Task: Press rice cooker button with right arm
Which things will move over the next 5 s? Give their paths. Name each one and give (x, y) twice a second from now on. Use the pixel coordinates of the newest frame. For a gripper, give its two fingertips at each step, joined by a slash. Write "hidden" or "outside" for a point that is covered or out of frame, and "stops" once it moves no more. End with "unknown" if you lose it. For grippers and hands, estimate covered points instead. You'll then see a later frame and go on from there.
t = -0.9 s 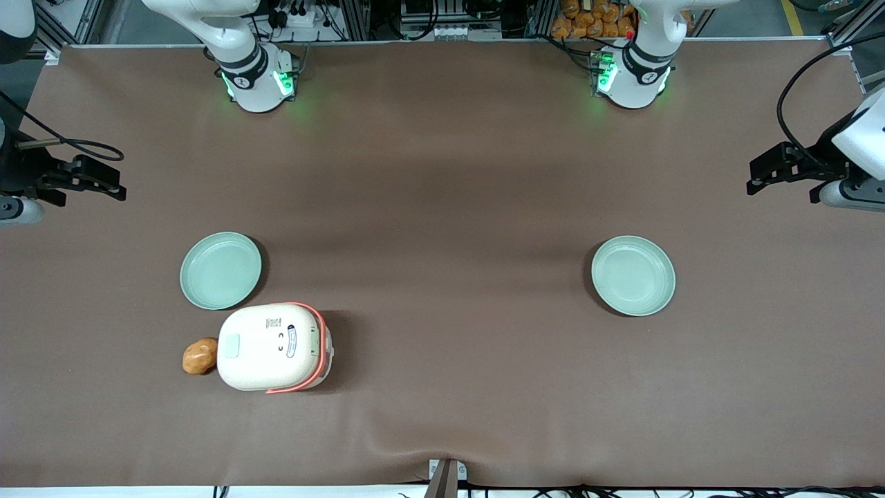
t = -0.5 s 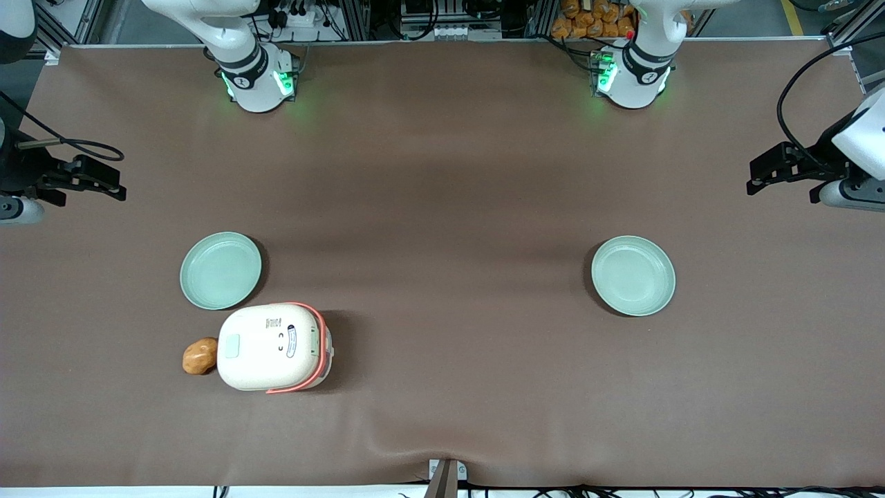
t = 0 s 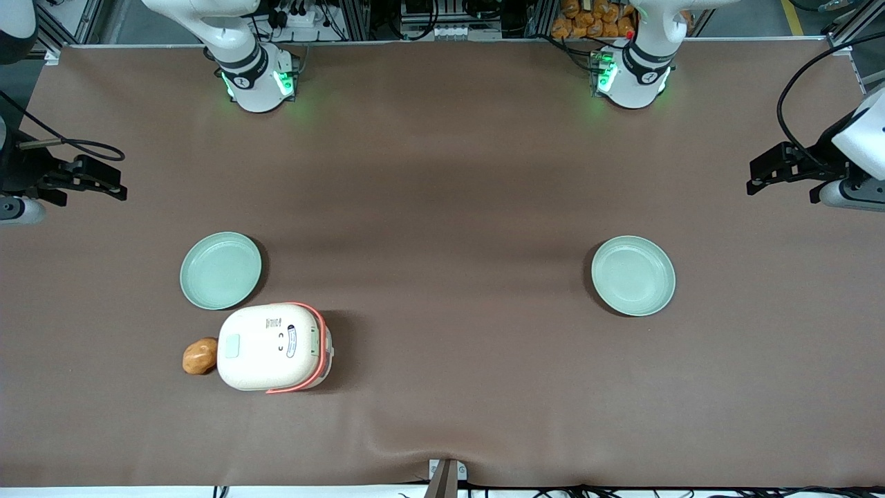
left gripper: (127, 196)/(127, 190) (149, 221)/(148, 214) (175, 275)/(175, 268) (195, 319)/(196, 312) (214, 339)/(215, 332) (226, 346)/(227, 339) (232, 348)/(233, 342) (235, 350)/(236, 344) (236, 351)/(237, 345) (235, 336)/(236, 330) (232, 310)/(232, 303)

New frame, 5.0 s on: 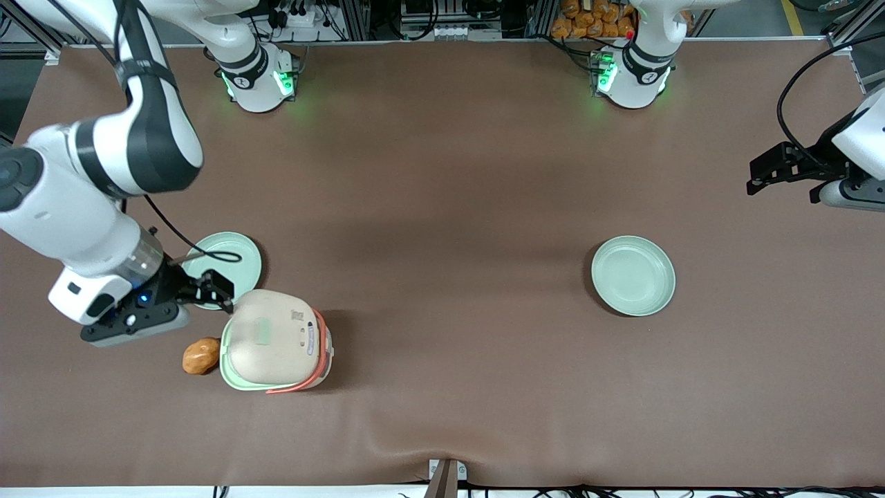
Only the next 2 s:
left gripper: (232, 310)/(232, 303) (195, 235)/(195, 228) (149, 174)/(149, 167) (139, 174)/(139, 167) (129, 174)/(129, 167)

